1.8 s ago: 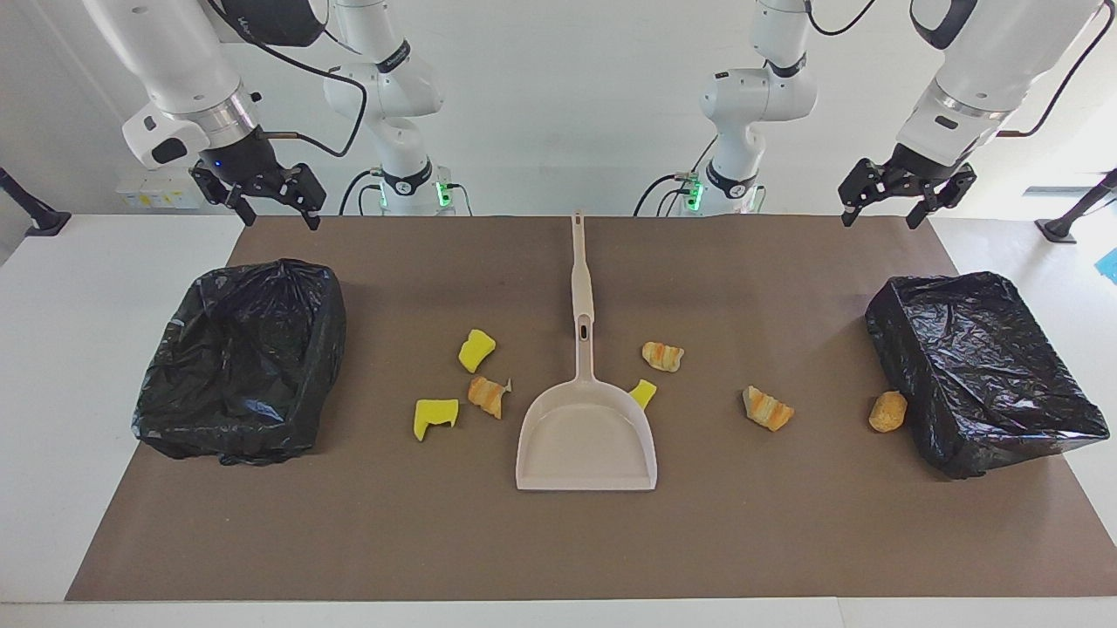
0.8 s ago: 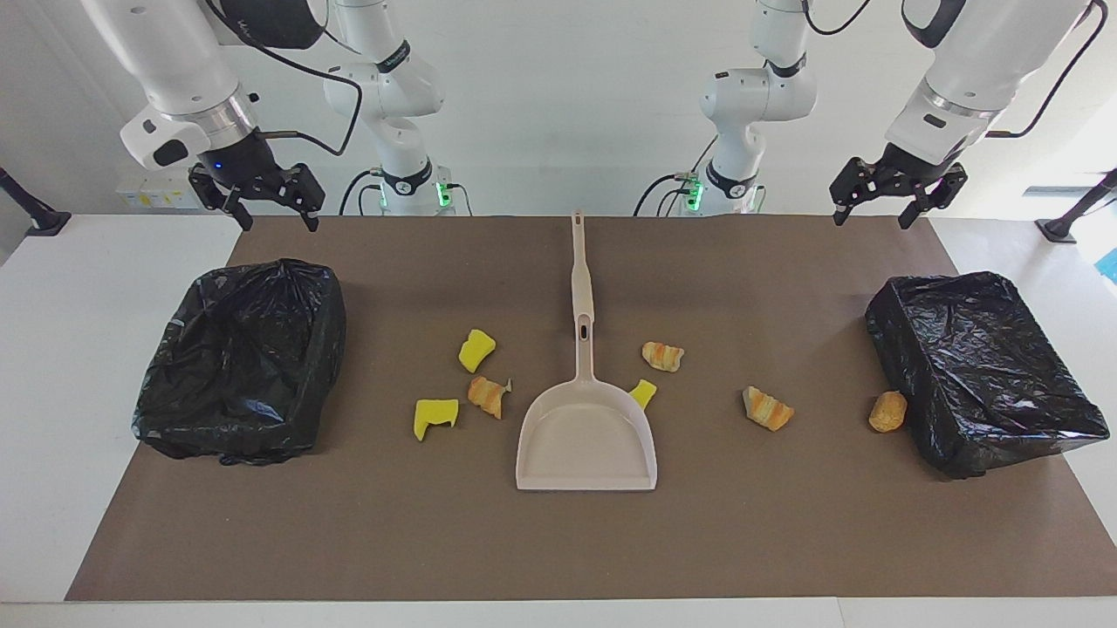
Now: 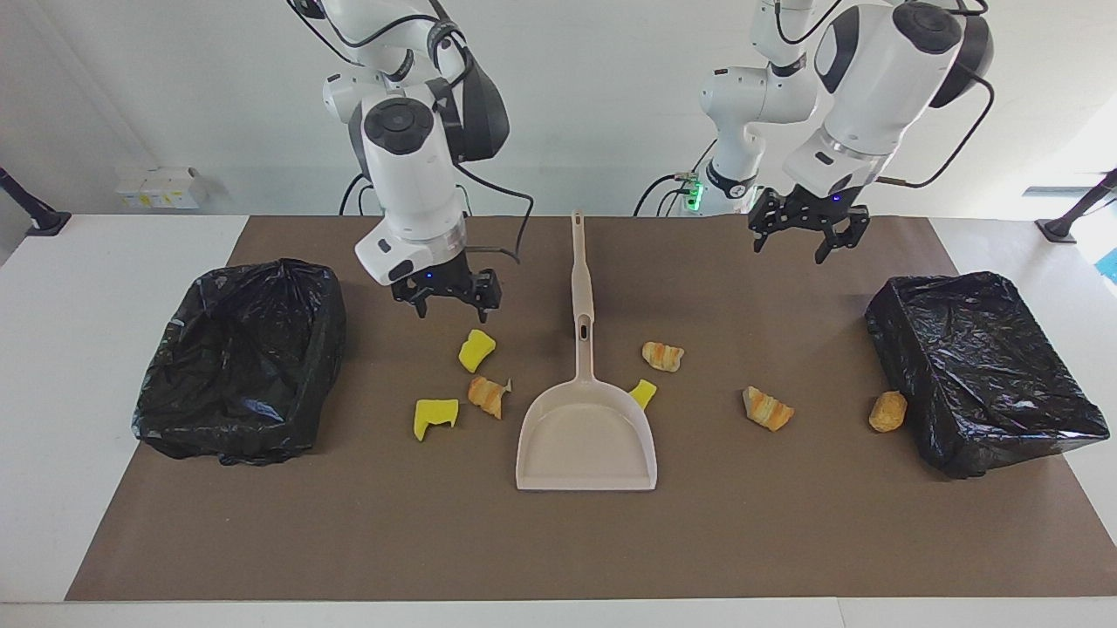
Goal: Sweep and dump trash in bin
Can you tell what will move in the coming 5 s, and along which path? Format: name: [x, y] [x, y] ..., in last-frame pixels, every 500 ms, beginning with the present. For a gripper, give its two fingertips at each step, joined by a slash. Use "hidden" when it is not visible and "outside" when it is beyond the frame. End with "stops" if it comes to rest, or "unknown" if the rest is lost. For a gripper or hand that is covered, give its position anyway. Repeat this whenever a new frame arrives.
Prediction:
beige dustpan: [586, 424] [586, 424] [586, 424] [586, 424] [586, 424] [581, 425] [544, 410] [512, 384] [503, 362] [517, 349] [536, 349]
beige hand brush: [581, 276] [581, 276] [581, 276] [581, 276] [581, 276] hidden [604, 286] [668, 297] [776, 323] [860, 361] [896, 391]
robot's left gripper: [769, 248]/[827, 257] [680, 261]/[731, 270] [629, 248]/[676, 256] [584, 240]/[626, 248] [562, 243]/[602, 252] [568, 249]/[589, 254] [579, 253]/[591, 254] [637, 258]/[649, 256] [754, 286]/[767, 281] [834, 330]/[848, 326] [881, 357]/[896, 352]
robot's right gripper: [416, 312]/[472, 316] [509, 336]/[562, 340] [544, 346]/[595, 346] [560, 353]/[605, 352] [573, 358]/[596, 356] [564, 359]/[581, 358] [518, 326]/[536, 321] [444, 316]/[460, 305] [418, 326]/[428, 311] [454, 342]/[456, 326] [470, 346]/[471, 331]

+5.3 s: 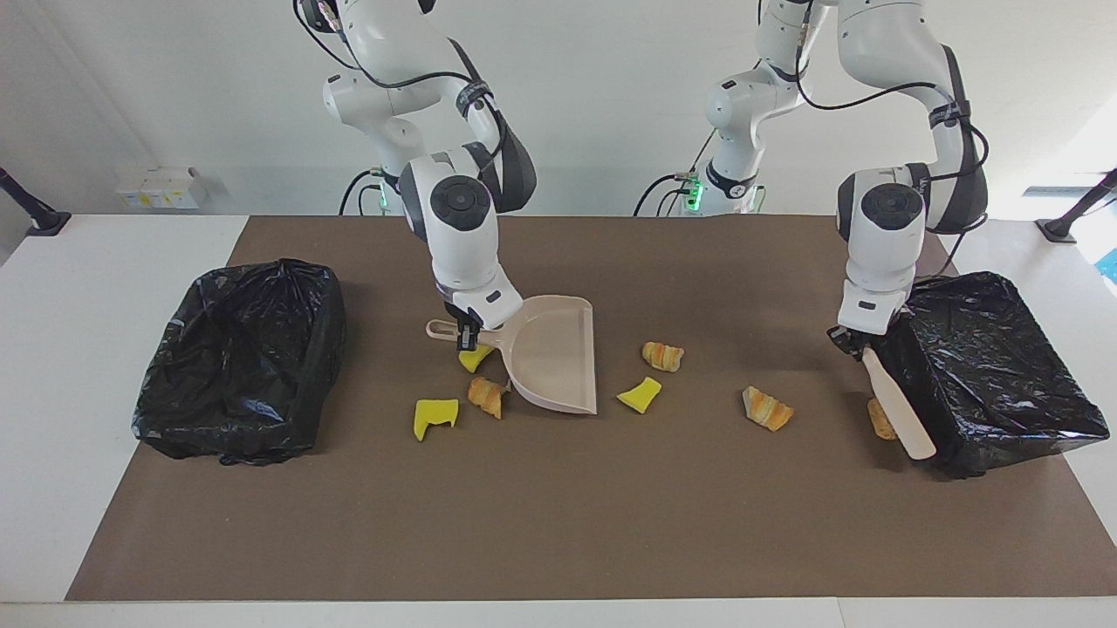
beige dustpan: [538, 351] [533, 351] [532, 351] [545, 352] [560, 354] [569, 353] stops
beige hand brush: [894, 396] [844, 395] [847, 390] [867, 394] [806, 394] [748, 389] [662, 363] [651, 330] [684, 321] [678, 325] [648, 328]
yellow and green sponge wedge: [639, 394] [639, 394] [639, 394] [639, 394] [639, 394] [637, 394] [602, 355] [577, 325] stops
small striped bread piece: [661, 356] [661, 356] [661, 356] [661, 356] [661, 356] [661, 356] [660, 350] [658, 345] [656, 346] [653, 347] [628, 348]
large striped bread piece: [768, 408] [768, 408] [768, 408] [768, 408] [735, 404] [691, 402] [613, 383] [567, 370] stops
golden brown nugget: [885, 417] [870, 415] [860, 415] [850, 415] [783, 410] [727, 403] [641, 376] [591, 357] stops
robot's left gripper: [857, 359]/[870, 354] [775, 359]/[788, 355] [851, 349]/[865, 344] [851, 357]/[864, 354] [785, 355]/[798, 353] [702, 340]/[714, 342] [617, 318]/[630, 321] [622, 306]/[635, 306] [683, 283]/[694, 279] [639, 296]/[651, 294] [601, 290]/[613, 289]
robot's right gripper: [471, 346]/[472, 331] [465, 346]/[467, 331] [468, 340]/[471, 325] [481, 342]/[483, 327] [493, 338]/[497, 324] [508, 333]/[512, 319] [509, 333]/[513, 319] [509, 333]/[514, 320] [512, 344]/[513, 330] stops

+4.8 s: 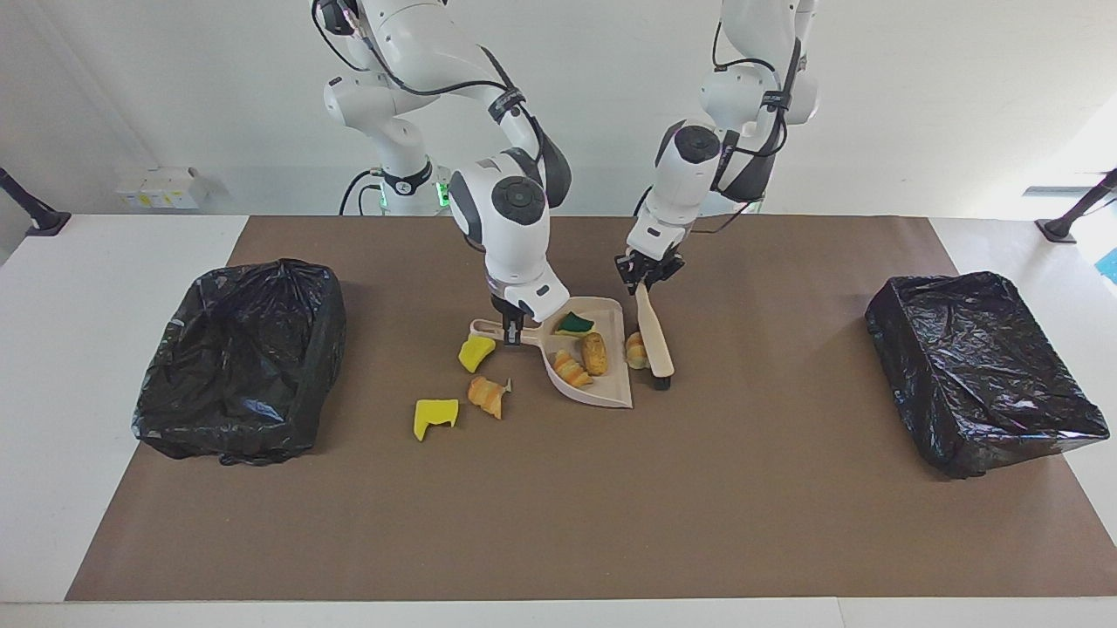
beige dustpan: [574, 351] [574, 351] [569, 352] [536, 354] [425, 344] [327, 329] [209, 313] [159, 310] [152, 309] [141, 309] [155, 293]
beige hand brush: [651, 328] [642, 328] [689, 343] [694, 336] [644, 302] [622, 283] [613, 278] stops
yellow and green sponge wedge: [574, 324] [573, 323] [567, 326] [539, 325] [432, 313] [338, 298] [229, 287] [197, 290] [204, 296] [232, 313] [234, 314]
small striped bread piece: [637, 351] [610, 344] [604, 347] [575, 349] [464, 342] [367, 327] [268, 323] [273, 332] [301, 340] stops
large striped bread piece: [571, 368] [571, 368] [566, 370] [529, 371] [403, 363] [300, 348] [186, 333] [169, 336] [228, 351] [240, 352] [241, 352]
golden brown nugget: [593, 354] [583, 351] [578, 352] [544, 354] [427, 344] [327, 329] [219, 317] [201, 321] [255, 326] stops
robot's left gripper: [601, 289]/[613, 289] [618, 298]/[630, 297] [655, 311]/[666, 308] [686, 311]/[697, 308] [626, 270]/[638, 268] [595, 249]/[606, 248] [589, 249]/[603, 248] [608, 264]/[646, 255] [679, 315]/[723, 308] [763, 325]/[814, 324] [813, 301]/[868, 301]
robot's right gripper: [512, 344]/[512, 330] [511, 344]/[512, 330] [507, 346]/[508, 332] [450, 334]/[456, 320] [339, 321]/[347, 305] [192, 292]/[204, 276] [84, 275]/[96, 261] [55, 283]/[64, 267] [49, 287]/[54, 269] [41, 286]/[43, 267] [63, 248]/[73, 231]

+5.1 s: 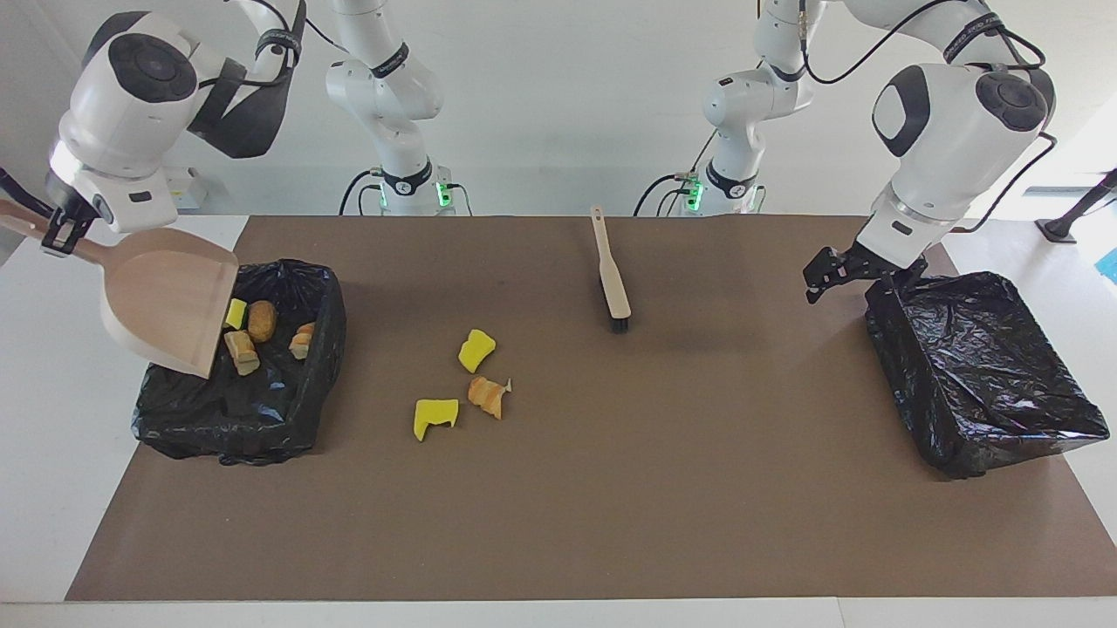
beige dustpan: [157, 291] [274, 320] [395, 352] [511, 392] [600, 412] [642, 417] stops
robot's left gripper: [813, 301]/[868, 301] [829, 302]/[883, 300] [845, 302]/[898, 299] [841, 302]/[894, 299] [842, 293]/[897, 291] [829, 267]/[888, 267] [826, 256]/[886, 256] [822, 251]/[882, 252] [852, 240]/[911, 239] stops
robot's right gripper: [76, 243]/[88, 227] [251, 255]/[271, 246] [431, 283]/[451, 281] [561, 330]/[579, 330] [614, 346]/[631, 345] [618, 349]/[645, 346] [591, 297]/[641, 292] [572, 246]/[617, 240] [580, 243]/[620, 237] [583, 240]/[609, 235] [589, 247]/[600, 245]

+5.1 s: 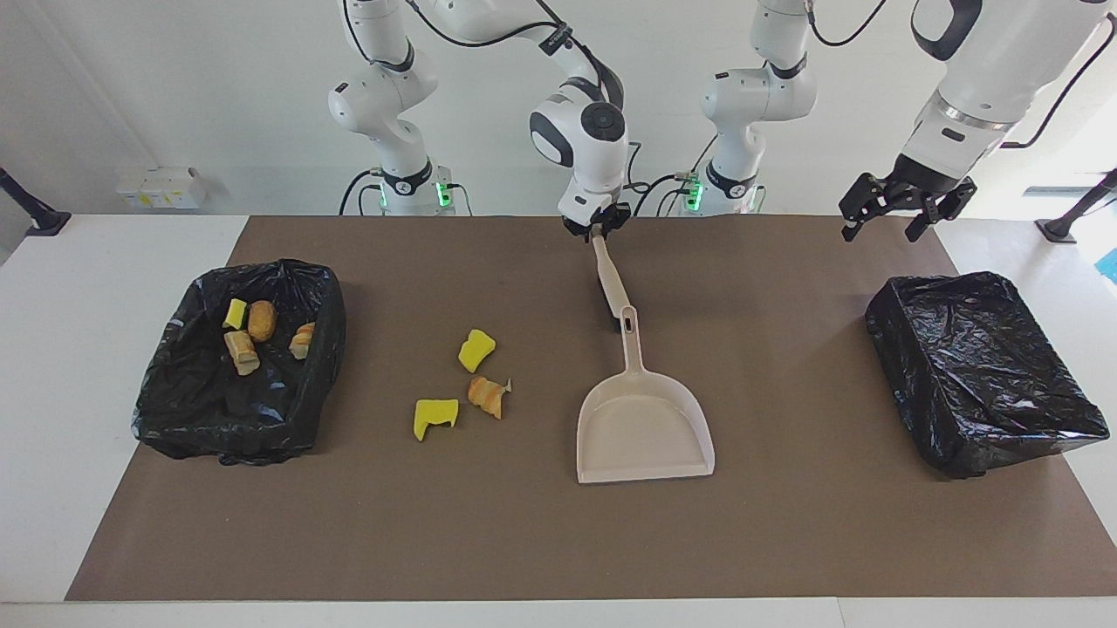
beige dustpan: [642, 417] [642, 417] [642, 417] [642, 417] [642, 417] [642, 417] [643, 417] [657, 421] [702, 426] [686, 394] [665, 374]
beige hand brush: [609, 276] [582, 293] [461, 347] [412, 391] [433, 390] [441, 372] [425, 354] [454, 345] [471, 341] [451, 336] [461, 335]
yellow sponge chunk: [477, 351] [477, 351] [477, 351] [477, 351] [477, 351] [477, 351] [477, 350] [481, 348] [499, 344] stops
notched yellow sponge piece: [435, 417] [435, 417] [435, 417] [438, 414] [461, 396] [476, 386] [474, 390] [483, 387] [503, 386] stops
croissant piece: [489, 396] [489, 396] [489, 396] [489, 396] [501, 390] [515, 384] [515, 384] [518, 383] [541, 380] stops
robot's left gripper: [849, 238]/[908, 237] [840, 235]/[899, 235] [844, 236]/[903, 235] [806, 258]/[865, 262] [670, 323]/[723, 329] [613, 346]/[661, 349] [616, 345]/[638, 346] [634, 348]/[650, 349] [712, 341]/[729, 346] [749, 332]/[763, 344] [730, 327]/[738, 341]
robot's right gripper: [588, 249]/[600, 247] [547, 248]/[560, 247] [463, 292]/[477, 291] [376, 343]/[390, 342] [420, 333]/[434, 331] [423, 320]/[437, 320] [415, 297]/[429, 297] [448, 292]/[461, 291] [464, 289]/[477, 289] [448, 284]/[461, 286] [473, 282]/[485, 283]

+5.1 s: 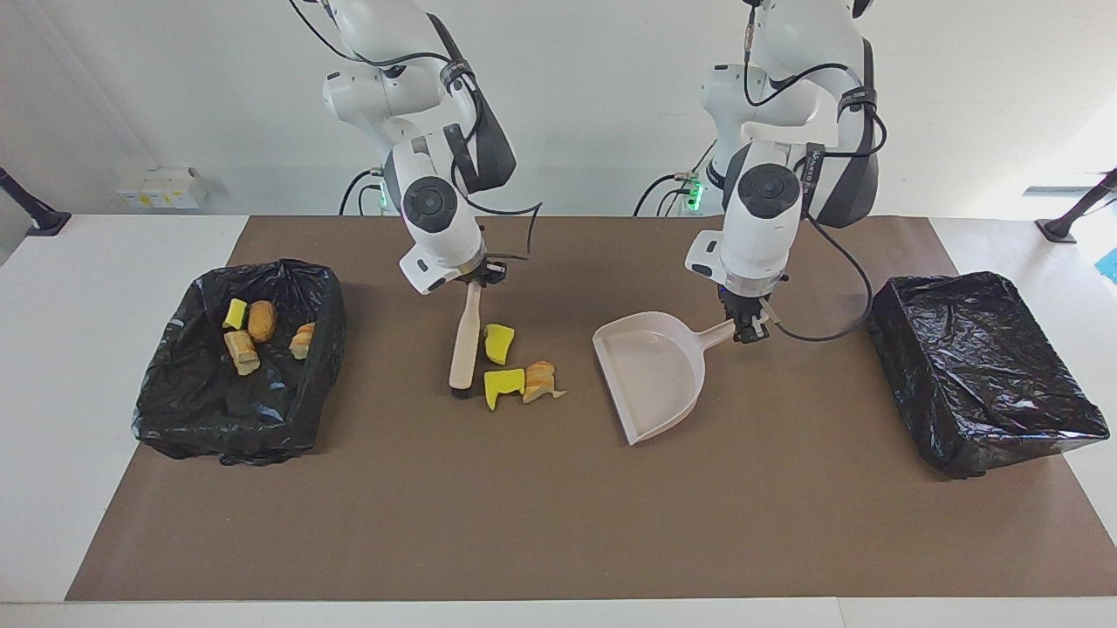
beige dustpan: [660, 370] [646, 365] [626, 358] [626, 356] [642, 356] [751, 347] [891, 333] [975, 326] [1011, 329] [1058, 324] [1084, 297]
beige hand brush: [466, 335] [506, 331] [563, 326] [557, 316] [535, 308] [562, 296] [590, 286] stops
yellow sponge chunk: [499, 344] [538, 339] [592, 333] [609, 337] [620, 338] [726, 328] [862, 314] [943, 307] [960, 315] [969, 323] [970, 324]
notched yellow sponge piece: [503, 386] [539, 384] [590, 383] [610, 383] [624, 384] [735, 377] [878, 364] [964, 354] [973, 367] [965, 386] [965, 386]
croissant piece: [541, 380] [571, 376] [612, 370] [633, 369] [650, 369] [760, 362] [903, 349] [988, 338] [999, 348] [996, 366] [1007, 372]
robot's left gripper: [724, 326]/[731, 340] [702, 327]/[708, 341] [696, 333]/[701, 346] [693, 339]/[698, 352] [739, 339]/[744, 353] [846, 328]/[854, 343] [971, 308]/[981, 323] [1074, 292]/[1086, 306] outside outside outside
robot's right gripper: [482, 284]/[495, 285] [529, 287]/[541, 287] [578, 280]/[590, 280] [558, 264]/[571, 264] [522, 253]/[535, 253] [562, 245]/[575, 245] [585, 244]/[596, 244] [577, 246]/[588, 246] [564, 250]/[597, 248] [541, 267]/[586, 265] [476, 267]/[527, 272]

